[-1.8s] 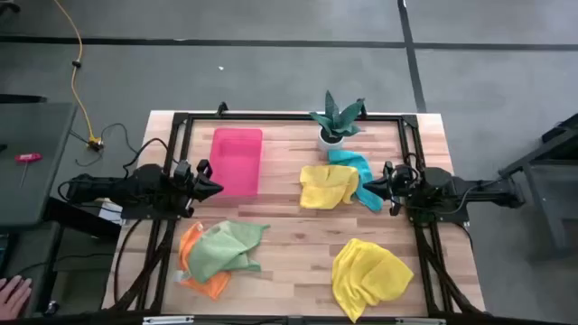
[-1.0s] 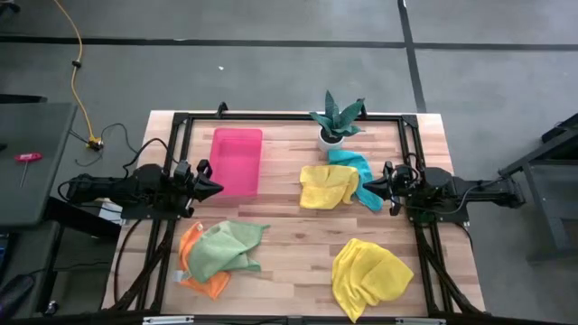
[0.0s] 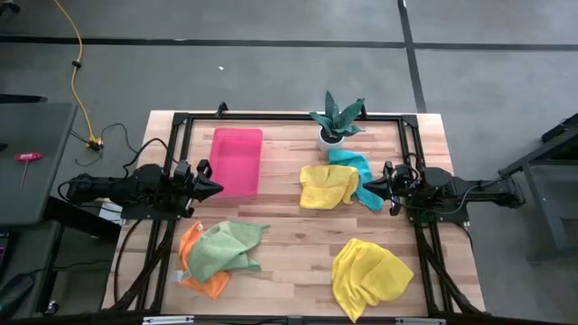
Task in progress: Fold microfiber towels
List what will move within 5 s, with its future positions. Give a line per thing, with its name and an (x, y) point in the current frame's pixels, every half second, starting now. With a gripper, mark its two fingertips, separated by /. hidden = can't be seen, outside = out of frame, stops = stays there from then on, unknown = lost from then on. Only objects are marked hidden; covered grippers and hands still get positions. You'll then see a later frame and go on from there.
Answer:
robot's left gripper: (224, 190)/(224, 190) (224, 190)/(224, 190) (224, 190)/(224, 190) (224, 190)/(224, 190) (224, 190)/(224, 190) (224, 190)/(224, 190) (222, 183)/(222, 183) (225, 170)/(225, 170) (272, 173)/(272, 175) (304, 175)/(306, 184) (310, 182)/(312, 191)
robot's right gripper: (362, 186)/(362, 186) (362, 186)/(362, 186) (362, 186)/(362, 186) (362, 186)/(362, 186) (362, 184)/(362, 184) (369, 168)/(369, 168) (395, 143)/(395, 143) (369, 143)/(369, 143) (356, 144)/(356, 144) stops

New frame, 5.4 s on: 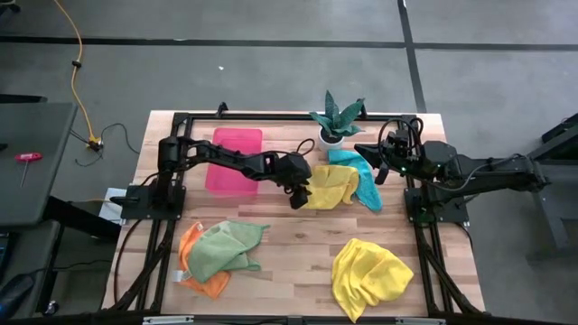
pale yellow microfiber towel: (328, 186) (327, 187) (320, 183) (315, 180) (314, 180) (313, 180) (311, 179) (303, 186) (304, 169) (305, 143) (310, 155)
robot's left gripper: (309, 186)/(310, 194) (307, 190)/(307, 190) (300, 176)/(300, 176) (290, 179)/(290, 179) (291, 181)/(291, 181) (291, 181)/(291, 181) (288, 182)/(288, 182) (272, 171)/(272, 171) (270, 150)/(270, 150) (263, 121)/(263, 121) (270, 130)/(270, 130)
robot's right gripper: (354, 146)/(354, 146) (354, 146)/(354, 146) (353, 148)/(353, 148) (344, 195)/(346, 190) (345, 209)/(347, 201) (345, 209)/(346, 201) (344, 206)/(344, 205) (334, 195)/(334, 195) (342, 158)/(342, 158) (353, 133)/(353, 133) (354, 151)/(354, 151)

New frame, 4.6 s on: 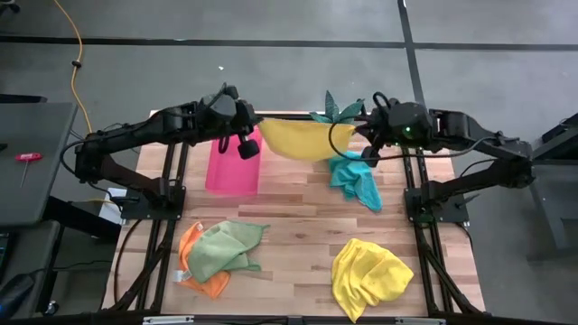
pale yellow microfiber towel: (305, 138) (311, 160) (314, 179) (309, 192) (310, 212) (313, 216) (314, 214) (313, 210) stops
robot's left gripper: (263, 118)/(263, 118) (274, 140)/(274, 140) (285, 199)/(285, 199) (279, 229)/(279, 229) (266, 246)/(266, 246) (268, 234)/(268, 234) (280, 205)/(280, 205) (286, 189)/(286, 189) (283, 181)/(283, 181) stops
robot's right gripper: (355, 129)/(355, 129) (354, 157)/(354, 157) (349, 190)/(349, 190) (350, 223)/(350, 223) (351, 249)/(351, 249) (350, 254)/(350, 254) (345, 221)/(345, 221) (352, 204)/(352, 204) (358, 200)/(358, 200) stops

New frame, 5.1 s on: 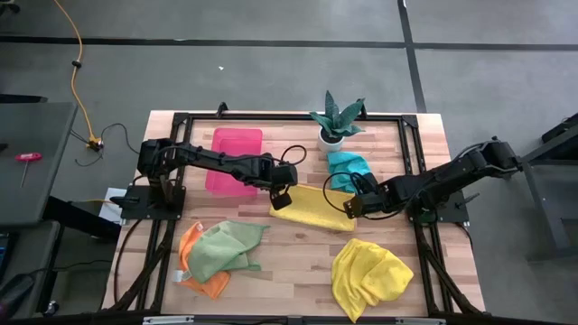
blue microfiber towel: (358, 178) (358, 178) (358, 178) (358, 178) (362, 177) (374, 169) (379, 163) stops
robot's left gripper: (280, 181)/(280, 183) (274, 173)/(277, 179) (295, 178)/(296, 184) (296, 206)/(296, 206) (294, 218)/(294, 218) (293, 219)/(293, 219) (295, 216)/(295, 216) (278, 177)/(278, 177) (264, 173)/(264, 173) stops
robot's right gripper: (358, 201)/(358, 200) (358, 198)/(365, 195) (365, 183)/(372, 181) (348, 176)/(348, 176) (353, 178)/(353, 178) (380, 158)/(380, 158) (372, 152)/(372, 152) (350, 186)/(353, 185) (353, 210)/(362, 208) (348, 213)/(357, 213) (348, 213)/(356, 214)

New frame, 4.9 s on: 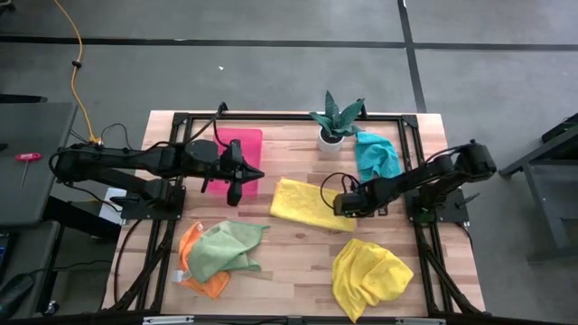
pale yellow microfiber towel: (315, 205) (333, 204) (350, 202) (345, 201) (335, 202) (332, 203) stops
robot's right gripper: (348, 213)/(357, 214) (353, 210)/(353, 210) (384, 195)/(384, 195) (367, 199)/(367, 199) (342, 200)/(342, 200) (324, 205)/(324, 205) (323, 203)/(325, 203) (326, 188)/(334, 187) (349, 204)/(358, 201) (342, 209)/(351, 206) (340, 206)/(346, 205)

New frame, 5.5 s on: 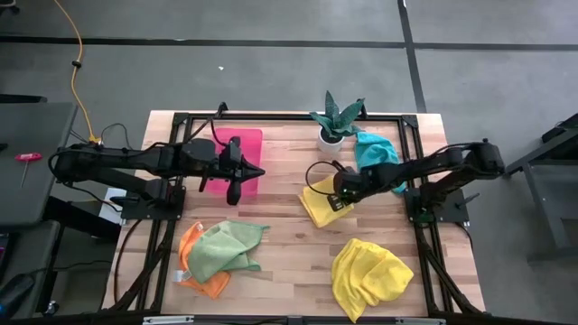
pale yellow microfiber towel: (326, 201) (316, 196) (305, 208) (303, 217) (303, 217) (303, 217) (294, 209) (273, 188) (251, 167) (237, 154) (234, 154)
robot's left gripper: (265, 171)/(265, 171) (261, 150)/(262, 159) (284, 166)/(281, 183) (300, 191)/(292, 207) (302, 210)/(293, 226) (299, 214)/(294, 222) (286, 199)/(286, 200) (250, 160)/(250, 160) (230, 142)/(230, 142) (237, 150)/(237, 150) (230, 142)/(230, 142)
robot's right gripper: (339, 199)/(340, 199) (318, 191)/(318, 191) (308, 206)/(308, 206) (306, 217)/(306, 217) (305, 218)/(305, 218) (306, 218)/(306, 218) (304, 202)/(304, 199) (310, 179)/(311, 167) stops

